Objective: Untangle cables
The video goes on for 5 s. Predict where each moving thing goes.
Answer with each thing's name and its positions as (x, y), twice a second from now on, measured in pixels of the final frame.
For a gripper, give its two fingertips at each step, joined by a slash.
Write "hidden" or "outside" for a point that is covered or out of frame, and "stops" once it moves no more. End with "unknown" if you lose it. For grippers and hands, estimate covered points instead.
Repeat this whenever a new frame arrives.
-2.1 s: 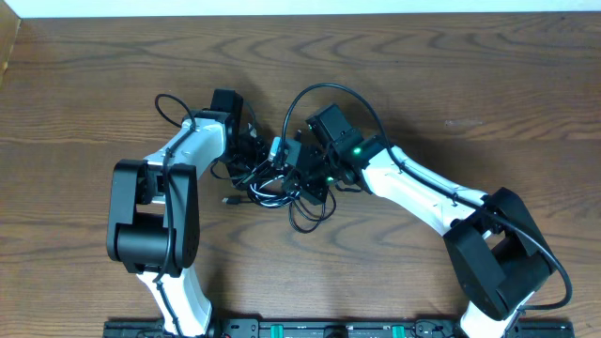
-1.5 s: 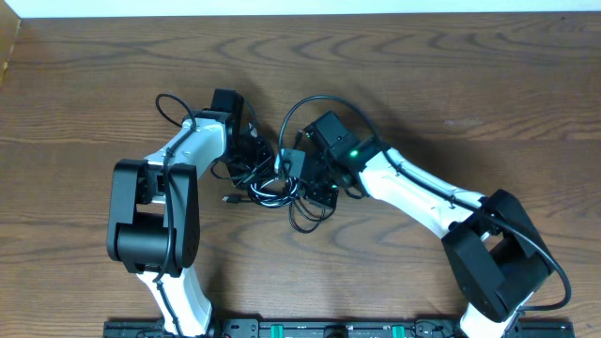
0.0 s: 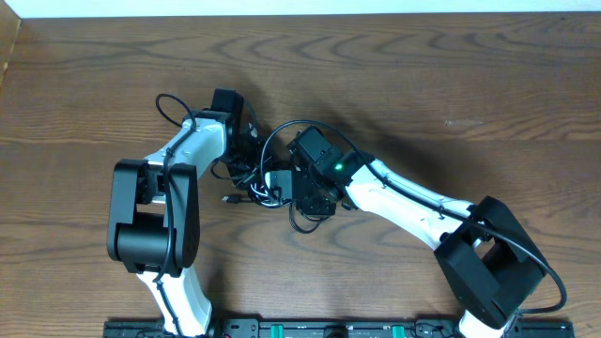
black cable: (284, 192) (284, 192) (284, 192) (284, 193) (280, 193) (276, 193) (277, 189) (278, 185) (279, 180) (278, 174) (278, 173)
white cable: (270, 192) (270, 192) (270, 192) (271, 192) (269, 191) (268, 190) (267, 186) (266, 182) (265, 178) stops
robot's left gripper: (276, 175)/(278, 174) (276, 175)/(278, 174) (276, 175)/(278, 174) (276, 175)/(278, 174) (277, 174)/(278, 173) (277, 174)/(278, 173) (277, 172)/(278, 171) (277, 169)/(278, 168) (269, 163)/(270, 162) (265, 163)/(266, 162) (264, 163)/(265, 162)
robot's right gripper: (301, 204)/(301, 191) (300, 207)/(300, 190) (294, 202)/(294, 186) (300, 207)/(300, 193) (289, 211)/(287, 200) (286, 210)/(285, 198) (278, 206)/(280, 192) (274, 199)/(274, 199) (291, 178)/(291, 178) (297, 169)/(297, 169) (294, 182)/(298, 168)

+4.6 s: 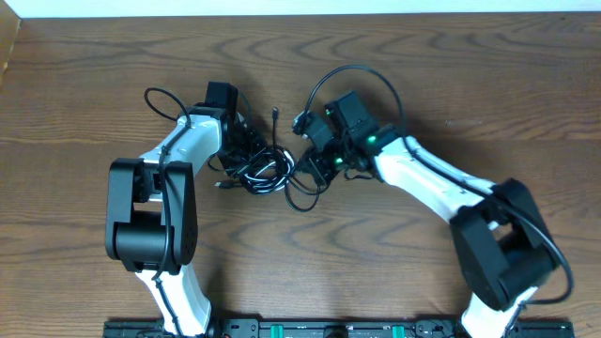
robot's right gripper: (300, 167)/(300, 167) (292, 186)/(295, 169) (295, 180)/(295, 164) (290, 189)/(290, 174) (285, 189)/(284, 173) (294, 179)/(294, 163) (293, 184)/(292, 169) (286, 191)/(284, 177) (285, 194)/(283, 177) (281, 191)/(279, 175) (271, 195)/(270, 179)

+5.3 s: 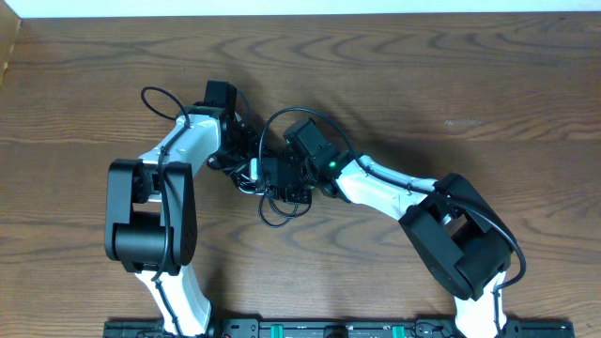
black cable: (269, 179) (269, 179) (269, 179) (269, 179) (269, 179) (269, 179) (269, 179) (269, 179) (266, 179) (262, 178) (255, 177)
robot's right gripper: (269, 195)/(269, 179) (271, 193)/(271, 176) (274, 190)/(274, 174) (274, 192)/(275, 173) (279, 194)/(280, 178) (280, 194)/(281, 178) (276, 198)/(277, 179) (273, 199)/(273, 180) (273, 195)/(273, 184) (264, 194)/(264, 183) (257, 192)/(259, 181)

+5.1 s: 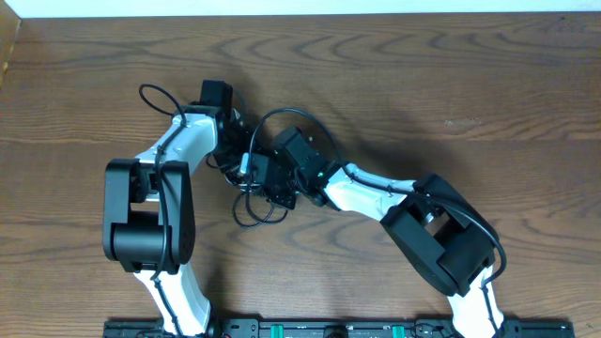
black cable: (254, 177) (265, 174) (269, 174) (269, 173) (268, 173) (273, 176) stops
white cable: (246, 173) (253, 172) (256, 172) (255, 172) (255, 172) (258, 172) stops
robot's left gripper: (258, 161)/(260, 160) (246, 173)/(249, 171) (247, 175)/(248, 174) (249, 176)/(251, 176) (234, 181)/(254, 168) (244, 186)/(247, 183) stops
robot's right gripper: (258, 192)/(261, 183) (292, 165)/(295, 160) (283, 178)/(286, 167) (279, 184)/(280, 168) (278, 180)/(278, 162) (279, 181)/(279, 161) (283, 195)/(281, 177) stops

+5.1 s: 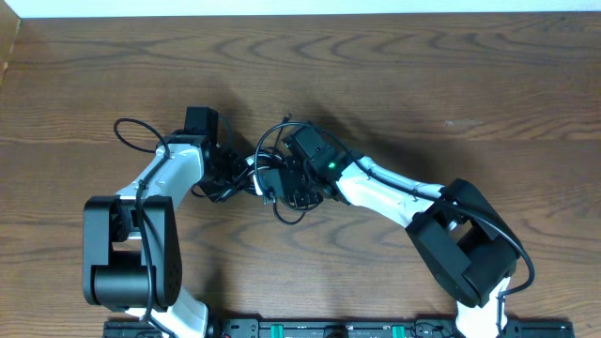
robot's right gripper: (283, 194)/(280, 181) (275, 197)/(273, 186) (270, 195)/(270, 183) (265, 185)/(265, 185) (275, 163)/(275, 163) (272, 178)/(277, 164) (265, 183)/(270, 170) (269, 189)/(273, 177) (270, 183)/(270, 183) (284, 176)/(284, 176) (306, 152)/(306, 152)

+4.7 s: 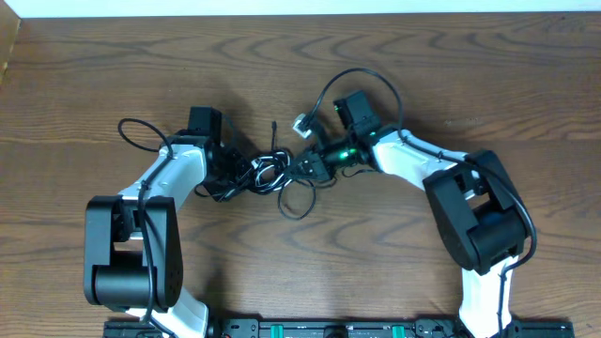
black cable: (284, 175) (280, 178) (280, 178) (279, 182) (279, 182) (279, 182) (279, 182) (279, 179) (283, 178) (279, 183) (276, 186)
robot's right gripper: (288, 172)/(288, 172) (309, 147)/(309, 147) (282, 177)/(290, 160) (277, 180)/(283, 165) (271, 173)/(277, 157) (269, 185)/(276, 167) (269, 191)/(276, 169) (274, 183)/(274, 182) (291, 168)/(291, 168) (291, 171)/(300, 154) (280, 182)/(288, 168)

